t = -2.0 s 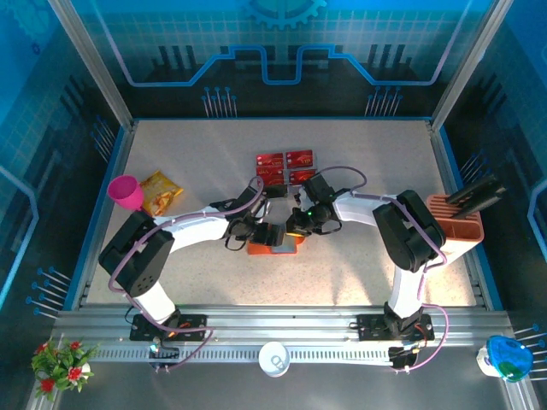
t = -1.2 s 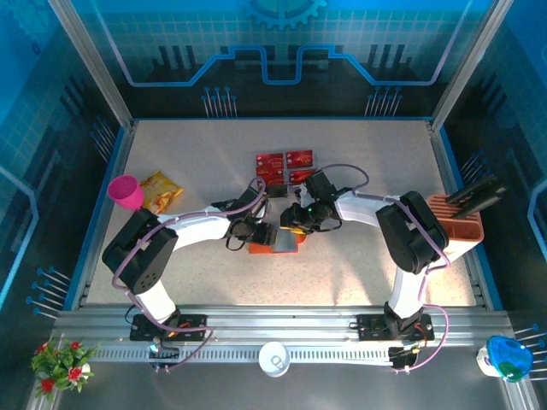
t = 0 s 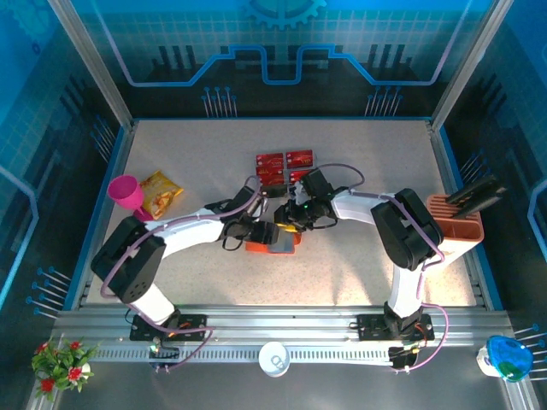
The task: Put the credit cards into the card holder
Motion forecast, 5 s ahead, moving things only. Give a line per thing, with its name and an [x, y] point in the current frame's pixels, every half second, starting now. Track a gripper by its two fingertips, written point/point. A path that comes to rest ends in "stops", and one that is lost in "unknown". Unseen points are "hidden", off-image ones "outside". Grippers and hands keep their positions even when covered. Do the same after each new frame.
robot's left gripper: [253, 232]/[273, 236] [243, 220]/[266, 220] [235, 226]/[259, 225] [233, 236]/[256, 236] [232, 239]/[256, 240] stops
robot's right gripper: [274, 224]/[282, 228] [264, 215]/[273, 219] [252, 222]/[262, 227] [252, 221]/[261, 227] [262, 202]/[271, 208] [294, 167]/[306, 167] [297, 193]/[308, 188] [299, 200]/[310, 192] [296, 191]/[307, 184] stops

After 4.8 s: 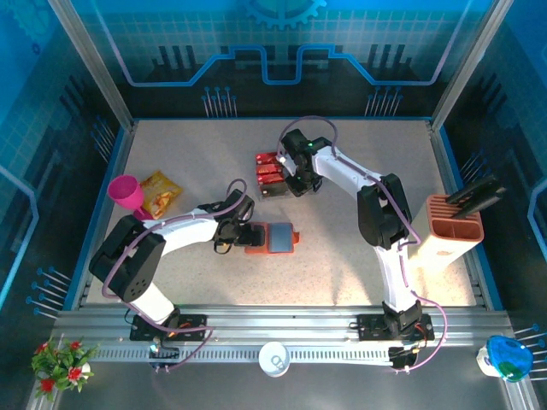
clear stand with cards: [286, 173] [286, 173] [288, 174] [288, 175] [289, 174] [297, 174] stops
black credit card: [274, 189] [274, 189] [275, 190] [275, 190] [276, 190] [281, 183] [284, 180] [284, 180] [284, 188] [284, 200] [284, 212]
robot's left gripper: [232, 240]/[258, 240] [232, 240]/[258, 240] [232, 240]/[259, 241] [232, 240]/[259, 241] [232, 240]/[259, 241] [232, 240]/[259, 241] [232, 240]/[259, 241] [232, 240]/[259, 240] [232, 240]/[259, 240] [232, 239]/[258, 240] [231, 228]/[259, 229]
robot's right gripper: [298, 193]/[304, 188] [298, 193]/[307, 185] [301, 198]/[310, 190] [301, 196]/[309, 188] [304, 194]/[306, 191] [307, 192]/[307, 192] [307, 193]/[310, 189] [308, 193]/[308, 193] [302, 181]/[302, 181] [292, 200]/[293, 200] [289, 214]/[289, 214]

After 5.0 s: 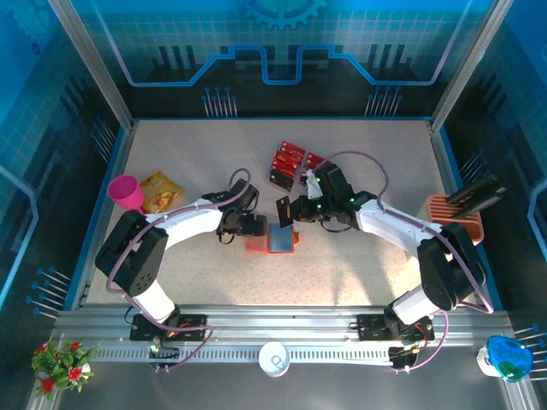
black credit card: [285, 212] [279, 219] [275, 225] [276, 230] [276, 231] [278, 228] [277, 228] [275, 224] [272, 223] stops
robot's left gripper: [231, 229]/[259, 230] [226, 233]/[254, 235] [225, 236]/[253, 239] [227, 225]/[254, 229] [227, 218]/[255, 222] [221, 233]/[249, 236] [228, 223]/[256, 224] [225, 234]/[253, 235] [221, 238]/[248, 239] stops
robot's right gripper: [289, 213]/[289, 213] [289, 225]/[289, 226] [278, 226]/[278, 226] [279, 230]/[279, 231] [281, 233]/[281, 233] [282, 230]/[283, 230] [282, 230]/[282, 230] [280, 226]/[280, 226] [276, 224]/[276, 224] [273, 227]/[274, 227] [272, 226]/[272, 226]

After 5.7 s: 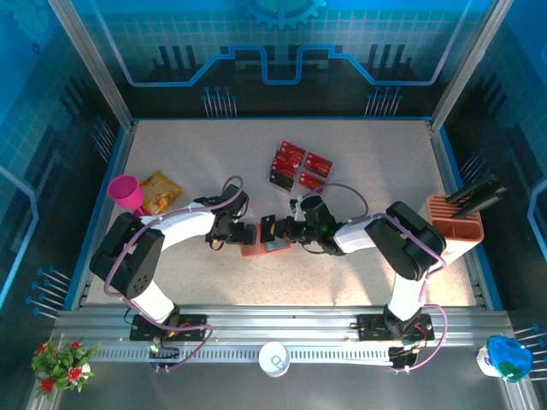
black credit card: [268, 229] [267, 232] [266, 234] [265, 237] [262, 238] stops
robot's right gripper: [273, 231]/[273, 231] [271, 233]/[271, 233] [271, 236]/[271, 236] [271, 239]/[272, 239] [265, 241]/[265, 241] [261, 240]/[268, 242] [261, 239]/[272, 241] [262, 232]/[273, 233] [265, 234]/[273, 234] [268, 239]/[273, 239] [263, 241]/[270, 241]

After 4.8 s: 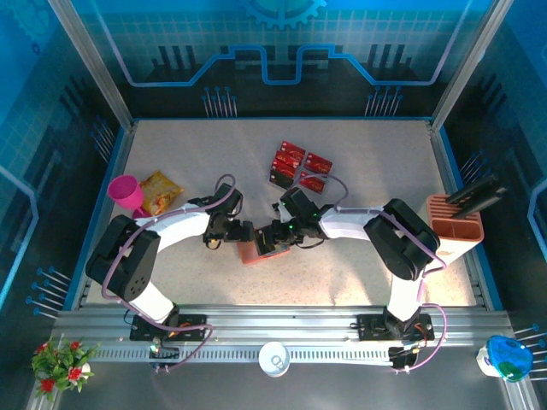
orange card holder: [262, 243] [262, 241] [262, 241] [262, 241] [263, 241] [263, 241] [263, 241] [272, 242] stops
black credit card: [264, 242] [266, 240] [268, 240] [268, 240] [268, 240] [268, 240] [269, 240] [278, 241] stops
robot's left gripper: [219, 237]/[246, 237] [220, 231]/[248, 231] [222, 226]/[250, 224] [220, 228]/[248, 226] [219, 237]/[246, 235] [222, 230]/[249, 228] [228, 225]/[255, 224] [237, 229]/[264, 230] [237, 230]/[264, 232] [248, 226]/[275, 231] [246, 235]/[272, 241]
robot's right gripper: [266, 241]/[270, 242] [260, 240]/[272, 240] [260, 231]/[273, 231] [265, 232]/[276, 232] [274, 228]/[286, 228] [278, 227]/[291, 227] [292, 231]/[293, 231] [301, 233]/[307, 233] [290, 229]/[295, 229] [286, 230]/[290, 231] [286, 236]/[290, 237]

